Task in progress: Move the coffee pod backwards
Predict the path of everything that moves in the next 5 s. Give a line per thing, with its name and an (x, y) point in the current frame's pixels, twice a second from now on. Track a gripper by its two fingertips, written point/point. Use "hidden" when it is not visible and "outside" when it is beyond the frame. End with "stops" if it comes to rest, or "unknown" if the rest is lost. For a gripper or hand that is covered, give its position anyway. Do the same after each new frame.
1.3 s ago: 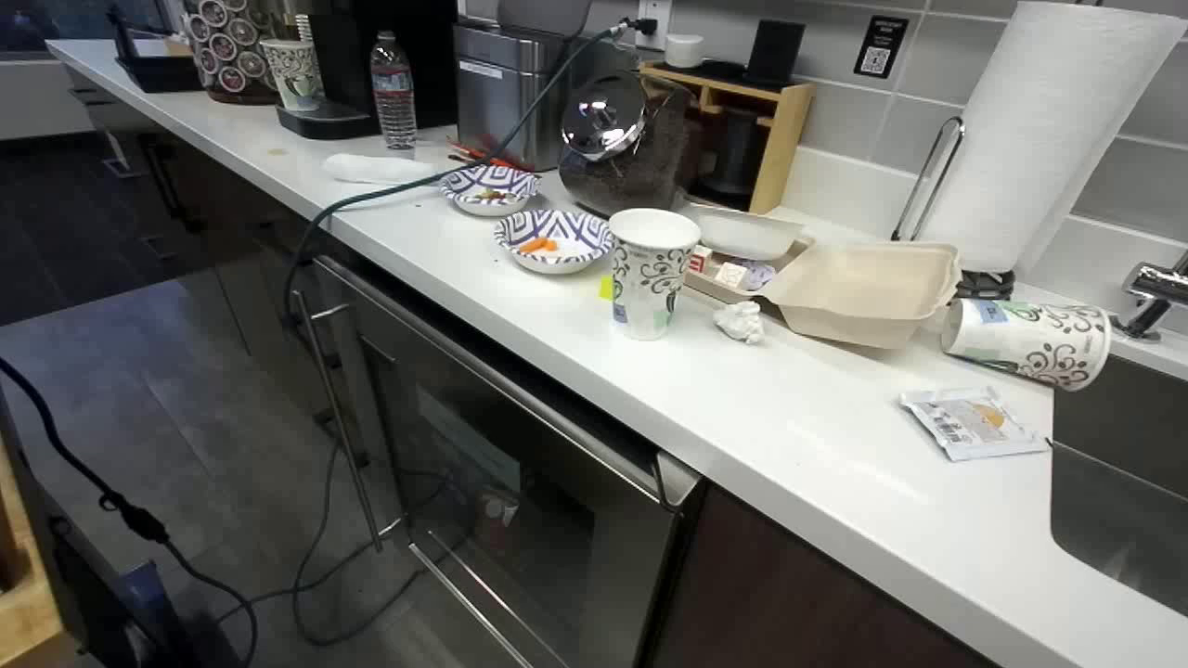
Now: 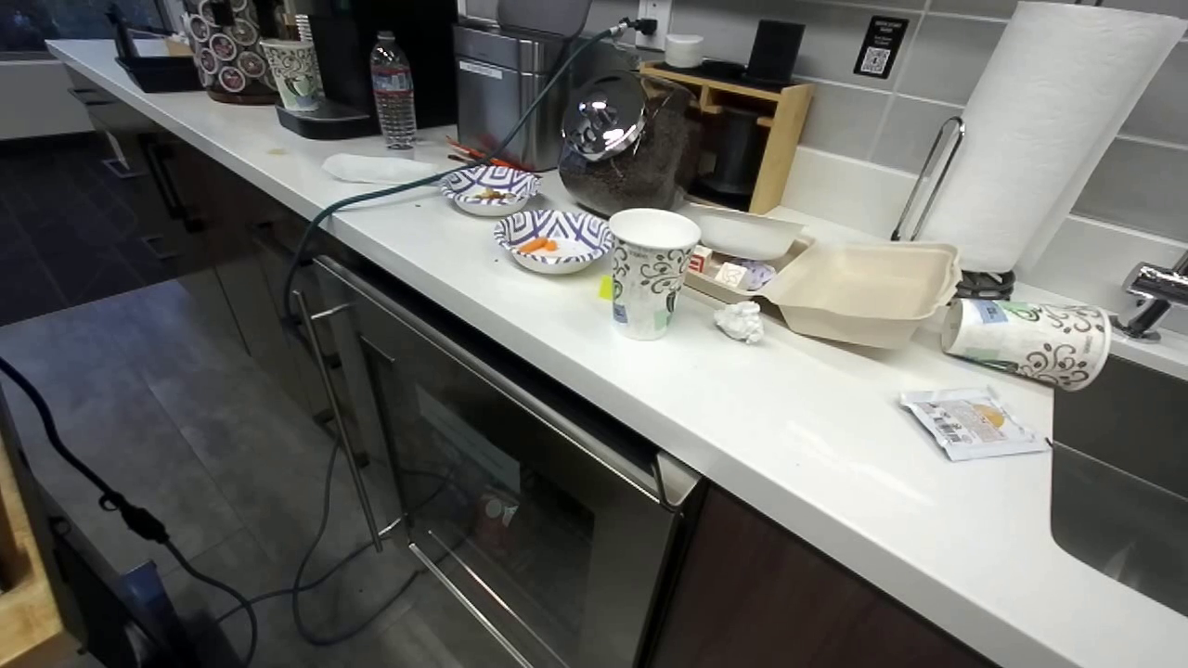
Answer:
robot gripper: (226, 30)/(201, 22) (308, 80)/(265, 67) (376, 113)/(315, 100) (386, 112)/(337, 101) (393, 104)/(350, 94) (401, 113)/(367, 102) (401, 108)/(373, 97) (410, 125)/(381, 114) (401, 140)/(383, 126) (398, 153)/(386, 138) (404, 158)/(391, 145)

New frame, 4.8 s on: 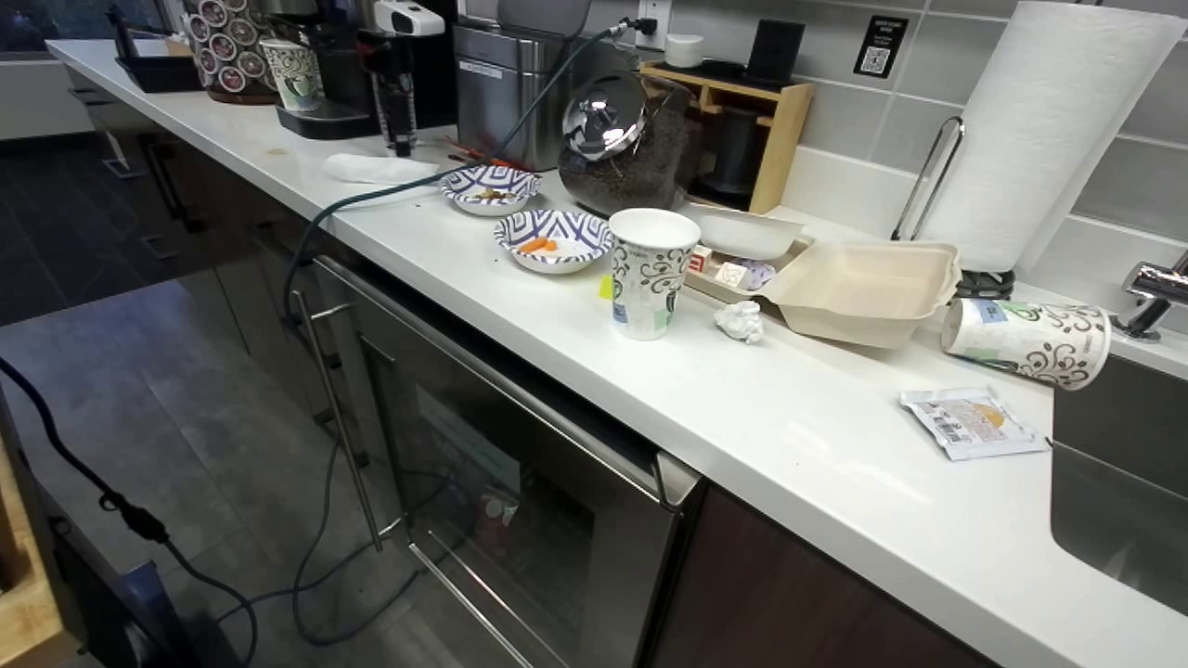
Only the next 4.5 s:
white coffee pod: (403, 160) (403, 160) (403, 160) (408, 148) (421, 147) stops
robot gripper: (403, 158)/(390, 145) (406, 159)/(393, 146) (407, 158)/(395, 150) (413, 144)/(402, 137) (425, 141)/(414, 134) (430, 139)/(419, 132) (434, 138)/(420, 128) (436, 137)/(416, 124) (429, 122)/(405, 108) (416, 104)/(393, 89)

